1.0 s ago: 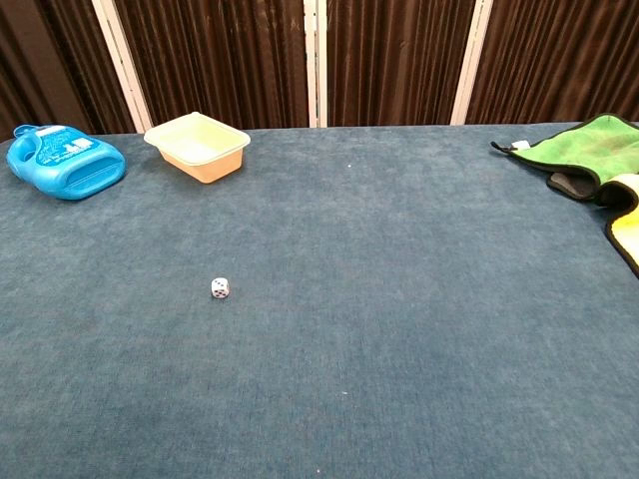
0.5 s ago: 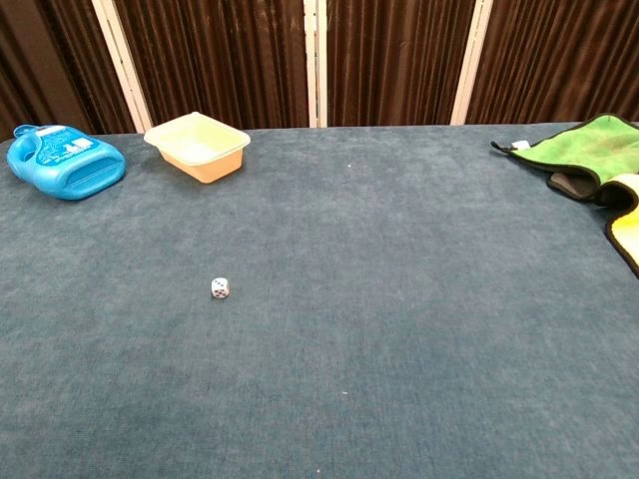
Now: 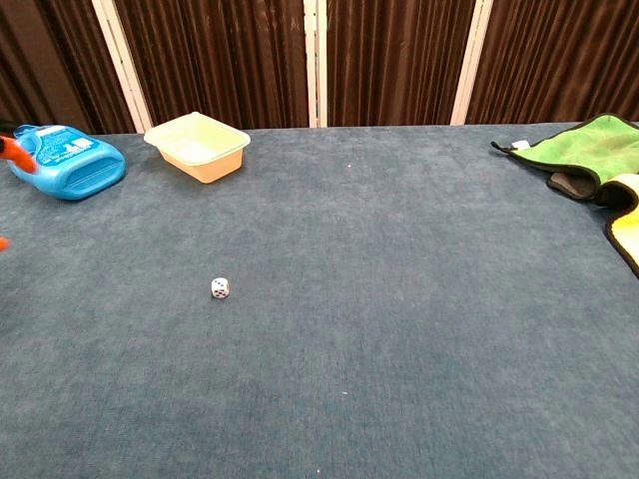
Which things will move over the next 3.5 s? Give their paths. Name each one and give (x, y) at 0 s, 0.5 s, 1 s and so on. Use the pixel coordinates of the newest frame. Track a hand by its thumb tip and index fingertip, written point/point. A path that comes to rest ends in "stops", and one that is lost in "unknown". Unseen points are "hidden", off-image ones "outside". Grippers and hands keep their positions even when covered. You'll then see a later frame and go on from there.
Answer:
white die: (220, 288) (220, 288) (220, 288) (222, 286) (222, 275) (228, 239) (258, 238) (342, 246)
left robot hand: (7, 242)/(33, 168) (164, 264)/(176, 230) (208, 286)/(218, 255) (219, 294)/(227, 268) (221, 283)/(229, 267) (218, 238)/(229, 214) (207, 185)/(229, 129) (86, 188)/(111, 93)

